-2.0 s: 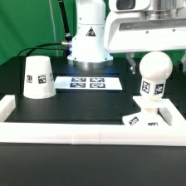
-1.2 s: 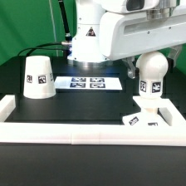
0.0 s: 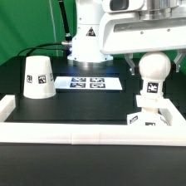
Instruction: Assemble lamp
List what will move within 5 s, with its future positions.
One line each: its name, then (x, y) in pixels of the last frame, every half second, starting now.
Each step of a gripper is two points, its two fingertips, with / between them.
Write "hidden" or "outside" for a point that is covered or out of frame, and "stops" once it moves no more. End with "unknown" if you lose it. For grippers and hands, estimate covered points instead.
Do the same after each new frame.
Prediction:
gripper: (139, 74)/(170, 71) (141, 72)/(171, 73) (144, 71)/(169, 75) (143, 70)/(169, 77) (141, 72)/(177, 74) (138, 75)/(174, 74) (142, 75)/(170, 70) (144, 75)/(165, 70) (143, 75)/(168, 71) (139, 73)/(170, 73) (138, 71)/(169, 75)

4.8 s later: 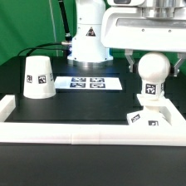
white lamp bulb: (153, 74) (155, 75) (157, 76) stops
gripper: (138, 72)/(169, 74) (142, 71)/(168, 77) (148, 71)/(168, 78) (143, 72)/(177, 76) (140, 74)/(178, 74) (142, 75)/(178, 72) (146, 76)/(173, 71) (148, 76)/(169, 71) (145, 75)/(172, 72) (143, 74)/(174, 74) (143, 73)/(174, 76)

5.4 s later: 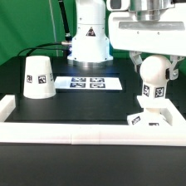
gripper: (144, 73)/(169, 77) (150, 72)/(166, 78) (146, 72)/(169, 79) (141, 73)/(173, 77) (143, 74)/(180, 75) (141, 76)/(175, 74) (142, 78)/(170, 72) (145, 77)/(167, 73) (140, 75)/(170, 74) (140, 74)/(170, 76) (143, 73)/(168, 77)

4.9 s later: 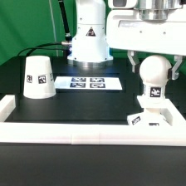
gripper: (141, 73)/(169, 77) (148, 72)/(165, 78) (148, 72)/(167, 79) (144, 74)/(177, 78) (140, 76)/(178, 76) (139, 77)/(175, 75) (143, 78)/(172, 73) (145, 78)/(167, 72) (147, 78)/(165, 73) (141, 76)/(170, 74) (139, 75)/(171, 76)

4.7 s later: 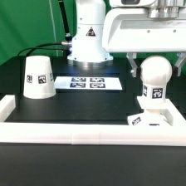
gripper: (141, 76)/(171, 75) (138, 74)/(169, 76) (142, 73)/(168, 77) (139, 62)/(174, 64) (124, 44)/(157, 44) (128, 52)/(159, 53) (129, 54)/(160, 55) (129, 54)/(160, 55) (123, 48)/(153, 48) (106, 46)/(136, 45) (66, 45)/(92, 44)

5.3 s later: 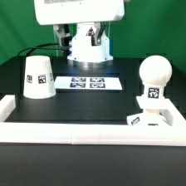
white lamp shade: (39, 78) (39, 78) (39, 78) (39, 78) (39, 78) (40, 78) (44, 78) (45, 77) (58, 63) (72, 49) (91, 35)
gripper: (66, 45)/(93, 45) (57, 47)/(80, 48) (40, 48)/(61, 50) (42, 54)/(62, 56) (42, 59)/(62, 62) (43, 62)/(60, 65) (51, 63)/(52, 63) (52, 63)/(53, 63) (72, 41)/(73, 41) (81, 28)/(83, 28) (90, 19)/(91, 19)

